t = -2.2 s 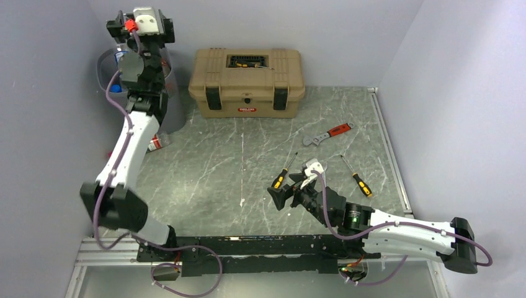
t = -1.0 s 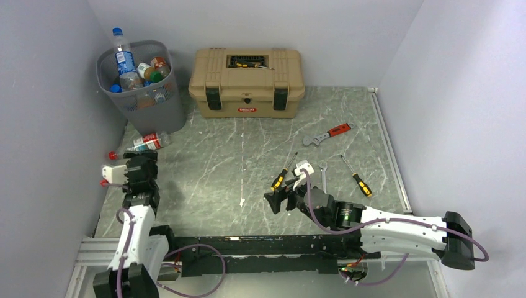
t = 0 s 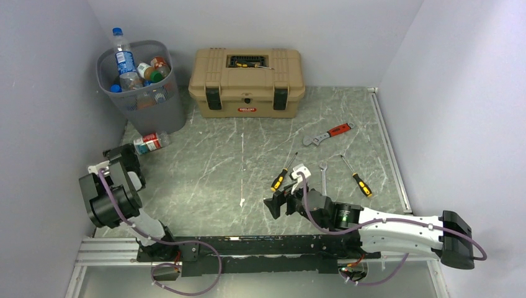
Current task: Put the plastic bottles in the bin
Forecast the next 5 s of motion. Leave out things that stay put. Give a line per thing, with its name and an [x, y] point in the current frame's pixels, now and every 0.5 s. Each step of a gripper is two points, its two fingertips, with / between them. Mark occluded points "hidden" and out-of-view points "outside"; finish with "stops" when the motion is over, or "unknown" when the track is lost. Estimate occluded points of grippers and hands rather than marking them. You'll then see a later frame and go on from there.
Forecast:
clear bottle with red cap and label: [145, 145] [145, 145] [149, 147] [169, 149] [195, 147] [221, 144] [228, 150] [233, 154] [233, 152] [237, 152] [247, 160]
robot's left gripper: [132, 163]/[127, 145] [133, 157]/[130, 143] [137, 156]/[134, 146] [139, 151]/[138, 141] [184, 145]/[190, 139] [215, 128]/[222, 130] [227, 138]/[229, 144] [230, 141]/[232, 148] [230, 141]/[232, 148] [226, 138]/[232, 151] [231, 130]/[234, 142]
robot's right gripper: [265, 200]/[284, 187] [262, 201]/[281, 188] [262, 200]/[281, 187] [262, 196]/[282, 184] [266, 186]/[287, 175] [268, 171]/[286, 161] [250, 177]/[259, 165] [238, 178]/[246, 165] [227, 176]/[233, 164] [236, 167]/[240, 159] [242, 183]/[249, 172]

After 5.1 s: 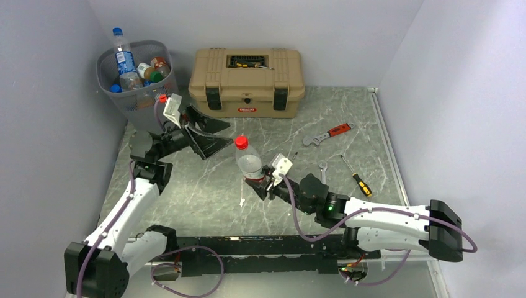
clear bottle with red cap and label: [250, 162] [253, 161] [253, 161] [252, 159] [243, 151] [221, 130] [190, 90] [159, 54] [147, 56] [134, 59] [123, 64]
robot's left gripper: [229, 124]/[233, 139] [234, 129]/[242, 145] [239, 131]/[250, 144] [244, 134]/[251, 142] [244, 135]/[250, 140] [220, 116]/[227, 122] [184, 59]/[196, 63] [126, 22]/[138, 21] [123, 22]/[134, 21] [127, 39]/[137, 39] [106, 22]/[118, 22]
robot's right gripper: [246, 179]/[254, 168] [252, 172]/[262, 162] [253, 171]/[263, 162] [252, 172]/[262, 163] [241, 175]/[262, 156] [257, 169]/[280, 148] [260, 181]/[284, 168] [261, 190]/[283, 178] [263, 196]/[284, 185] stops

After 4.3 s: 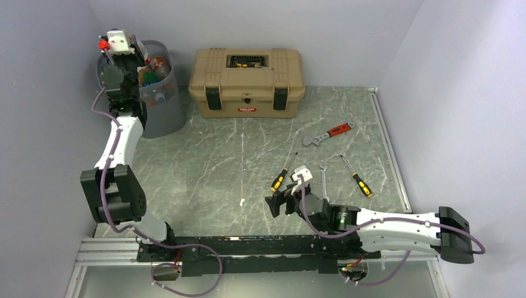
clear bottle with red cap and label: [138, 58] [127, 62] [116, 67] [114, 65] [128, 54] [141, 53] [142, 55] [144, 59] [145, 62] stops
tall bottle with blue cap and label: hidden hidden [120, 64] [123, 63] [124, 64] [123, 66] [123, 66] [123, 66] [122, 66] [116, 65] [106, 64]
robot's left gripper: [123, 35]/[133, 35] [126, 32]/[136, 32] [77, 23]/[90, 20] [88, 43]/[99, 40] [106, 35]/[117, 34] [124, 35]/[134, 35] [127, 41]/[136, 42] [128, 54]/[155, 60] [111, 47]/[135, 46] [142, 58]/[149, 56] [150, 69]/[157, 67]

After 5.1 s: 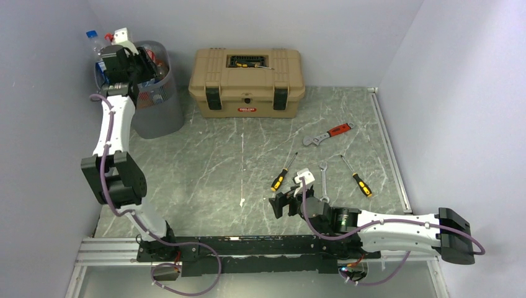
robot's left gripper: [145, 69]/[156, 66] [93, 58]/[121, 46] [93, 70]/[119, 62] [115, 69]/[137, 65] [149, 46]/[179, 45] [194, 108]/[220, 112] [215, 124]/[242, 126] [198, 120]/[227, 122] [187, 129]/[216, 133] [192, 129]/[221, 135] [193, 128]/[221, 134]
robot's right gripper: [270, 198]/[290, 187] [270, 198]/[290, 187] [270, 195]/[291, 185] [271, 196]/[291, 185] [270, 196]/[291, 185] [271, 174]/[295, 167] [299, 127]/[319, 136] [315, 131]/[335, 140] [309, 139]/[329, 141] [308, 139]/[331, 139] [303, 139]/[325, 140]

